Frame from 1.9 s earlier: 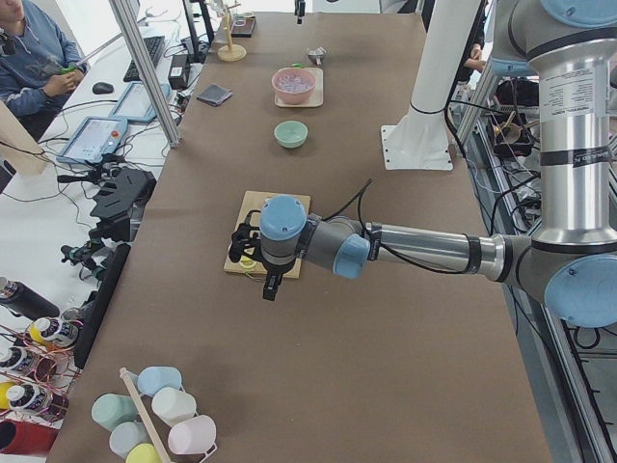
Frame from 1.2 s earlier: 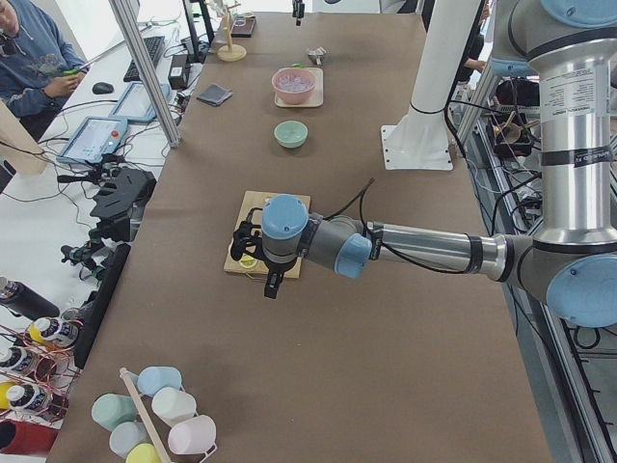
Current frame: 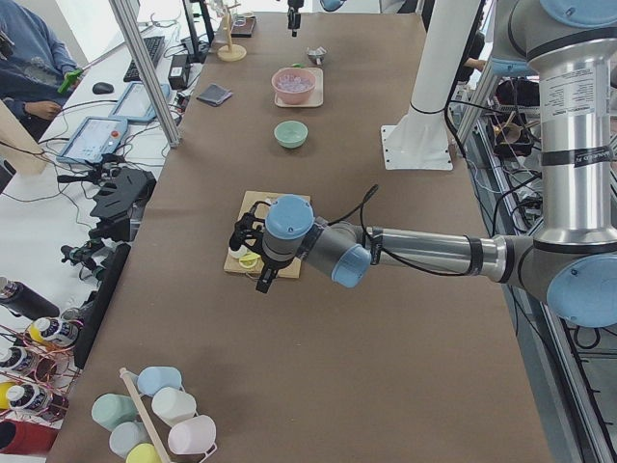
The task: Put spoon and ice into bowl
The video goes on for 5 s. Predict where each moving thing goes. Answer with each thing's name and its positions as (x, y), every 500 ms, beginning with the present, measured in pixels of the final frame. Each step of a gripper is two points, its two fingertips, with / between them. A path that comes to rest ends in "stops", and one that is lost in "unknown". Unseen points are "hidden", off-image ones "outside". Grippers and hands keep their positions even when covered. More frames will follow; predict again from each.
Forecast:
clear ice cube: (296, 86) (296, 86) (296, 86) (296, 86) (296, 86) (296, 86) (296, 86) (295, 86) (289, 89) (284, 91) (283, 101)
left gripper: (260, 292)/(263, 288) (263, 296)/(265, 291) (265, 299)/(267, 294) (267, 301)/(269, 296) (269, 302)/(270, 297) (269, 301)/(271, 296) (268, 300)/(270, 295) (267, 295)/(269, 290) (260, 273)/(262, 269) (253, 251)/(254, 247) (248, 229)/(248, 225)
right gripper: (294, 37)/(295, 35) (298, 55)/(299, 52) (302, 73)/(303, 70) (306, 86)/(307, 83) (299, 87)/(300, 84) (296, 87)/(298, 84) (295, 87)/(298, 85) (294, 88)/(297, 86) (288, 89)/(291, 88) (283, 91)/(286, 90) (282, 100)/(285, 99)

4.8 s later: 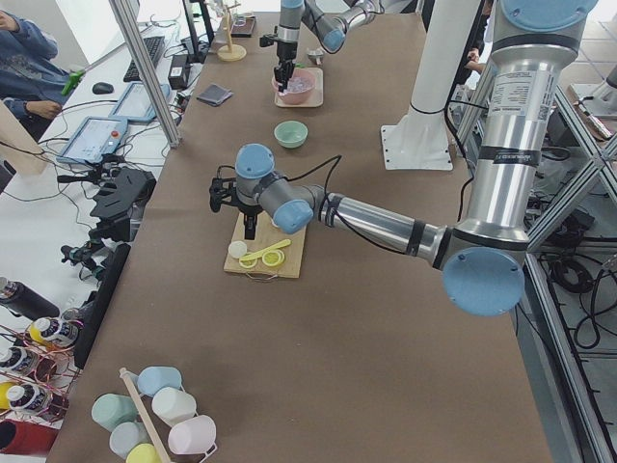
white spoon: (274, 213) (274, 213) (274, 213) (274, 213) (274, 213) (274, 212) (278, 200) (281, 186) (281, 165) (281, 144) (281, 132)
clear ice cube: (281, 93) (285, 111) (289, 128) (290, 139) (290, 139) (290, 139) hidden hidden hidden hidden (290, 139)
left gripper: (249, 239)/(251, 235) (246, 216)/(244, 212) (248, 199)/(243, 195) (257, 197)/(249, 193) (261, 204)/(254, 201) (264, 210)/(259, 206) (267, 196)/(262, 193) (270, 181)/(265, 178) (272, 159)/(267, 156) (275, 137)/(269, 133) (271, 135)/(265, 132)
right gripper: (280, 92)/(282, 91) (284, 110)/(287, 109) (284, 112)/(290, 110) (278, 87)/(289, 84) (278, 64)/(289, 61) (278, 43)/(290, 40) (277, 36)/(289, 34) (276, 30)/(287, 27) (277, 22)/(287, 19) (278, 15)/(287, 10) (279, 11)/(286, 6)

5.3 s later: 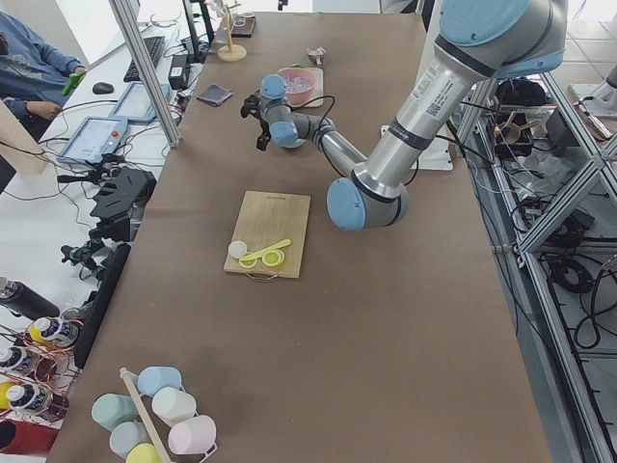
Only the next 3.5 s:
left gripper: (263, 150)/(258, 148) (219, 205)/(211, 201) (216, 263)/(210, 258) (218, 307)/(215, 301) (227, 312)/(226, 306) (236, 317)/(237, 311) (243, 322)/(244, 316) (247, 325)/(248, 319)

